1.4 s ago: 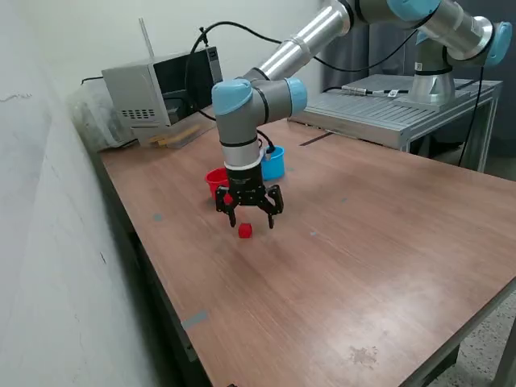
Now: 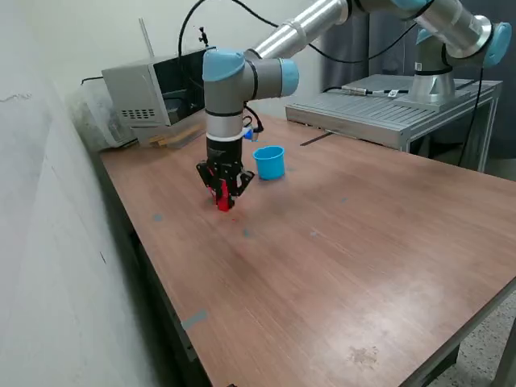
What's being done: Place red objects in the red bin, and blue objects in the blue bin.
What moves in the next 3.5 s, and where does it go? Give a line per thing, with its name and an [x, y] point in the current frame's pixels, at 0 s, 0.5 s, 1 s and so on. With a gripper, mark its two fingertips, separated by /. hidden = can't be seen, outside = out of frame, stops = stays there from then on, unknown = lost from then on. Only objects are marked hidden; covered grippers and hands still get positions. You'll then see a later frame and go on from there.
red cube: [224, 204] [207, 163] [207, 152] [217, 157] hidden hidden hidden hidden
gripper: [226, 207]/[226, 207] [205, 160]/[205, 160] [207, 152]/[207, 152] [220, 158]/[220, 158] [224, 163]/[224, 163] [214, 155]/[236, 164] [230, 116]/[251, 124] [272, 42]/[297, 46]

